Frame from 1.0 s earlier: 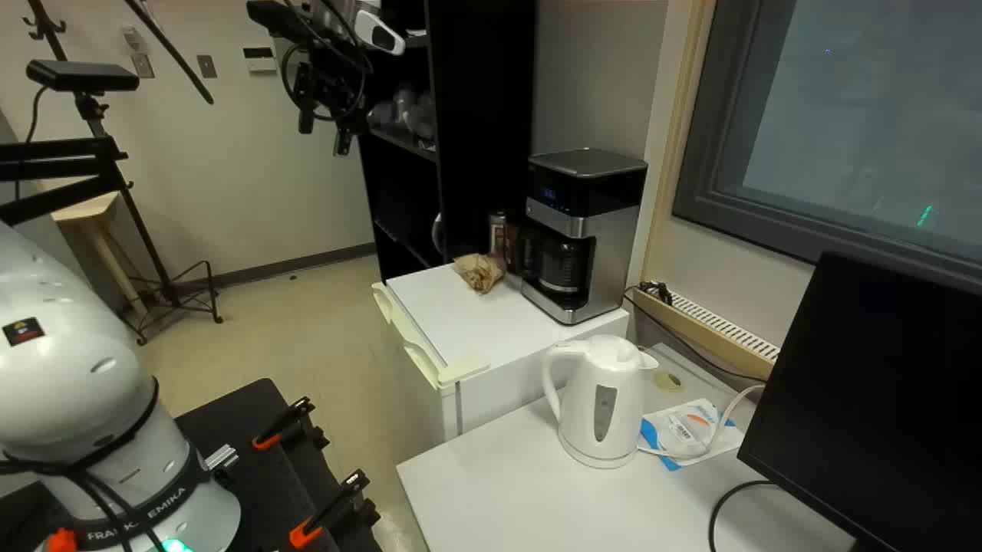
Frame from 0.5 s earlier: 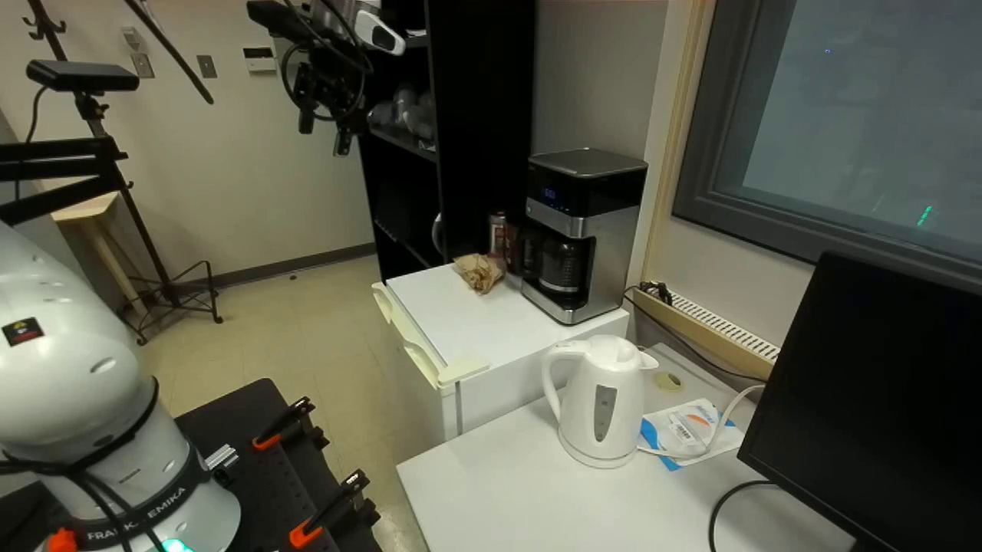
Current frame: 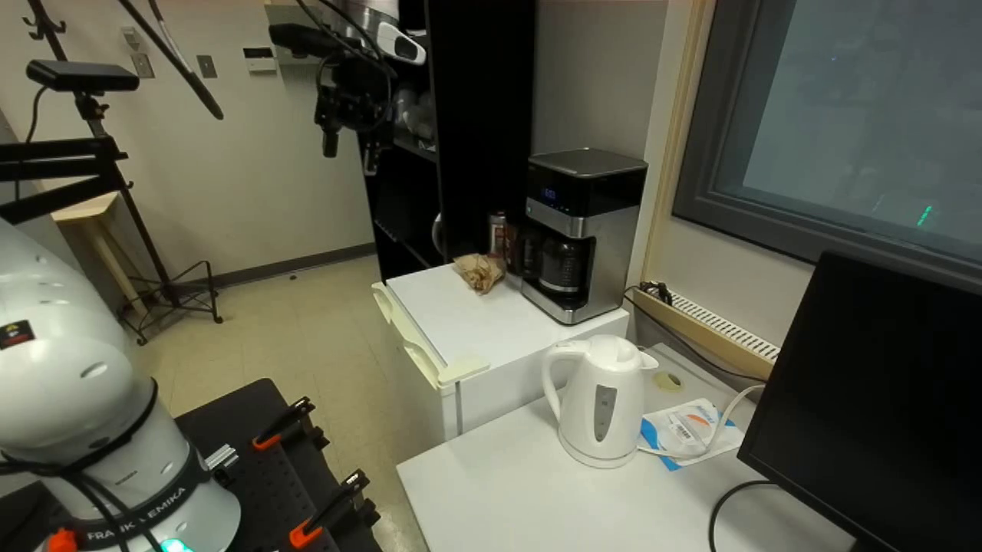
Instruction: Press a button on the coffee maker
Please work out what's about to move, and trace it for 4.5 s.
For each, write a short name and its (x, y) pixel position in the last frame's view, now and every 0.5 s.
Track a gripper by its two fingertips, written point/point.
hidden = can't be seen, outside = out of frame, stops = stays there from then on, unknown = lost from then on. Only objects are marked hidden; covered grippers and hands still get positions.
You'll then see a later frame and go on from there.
gripper: (368, 175)/(332, 159) (426, 200)/(386, 195) (471, 226)/(455, 230) (510, 230)/(510, 230) (534, 234)/(533, 234) (545, 228)/(545, 229) (554, 222)/(553, 222) (560, 221)/(560, 221) (561, 223)/(561, 223) (554, 222)/(553, 222)

